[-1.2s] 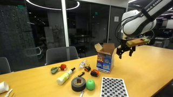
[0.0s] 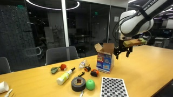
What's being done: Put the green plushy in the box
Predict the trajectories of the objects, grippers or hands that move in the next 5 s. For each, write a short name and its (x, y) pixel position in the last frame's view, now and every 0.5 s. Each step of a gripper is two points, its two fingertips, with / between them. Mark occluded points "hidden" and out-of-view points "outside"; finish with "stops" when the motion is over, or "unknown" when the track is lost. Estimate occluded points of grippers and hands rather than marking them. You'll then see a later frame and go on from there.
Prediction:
green apple plushy: (91, 85) (91, 85) (91, 85) (91, 85) (91, 85) (91, 85) (91, 85) (92, 84) (93, 84) (96, 77) (101, 62)
gripper: (127, 57)/(118, 59) (110, 62)/(100, 61) (100, 70)/(90, 67) (97, 77)/(87, 75) (95, 82)/(85, 79) (95, 85)/(85, 83) (96, 86)/(86, 84) (98, 86)/(88, 84) (98, 86)/(89, 84) (100, 81)/(92, 80) (105, 62)/(97, 62)

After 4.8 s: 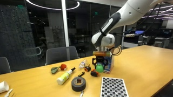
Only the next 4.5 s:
green apple plushy: (99, 68) (103, 53) (106, 38) (110, 37) (109, 47) hidden hidden hidden hidden hidden
gripper: (104, 70)/(96, 69) (103, 51)/(95, 51) (108, 36)/(100, 36) (114, 38)/(106, 39) (112, 48)/(106, 48) (112, 52)/(104, 53) (113, 46)/(105, 46) (111, 33)/(102, 34) (107, 36)/(97, 34) (117, 49)/(106, 48)

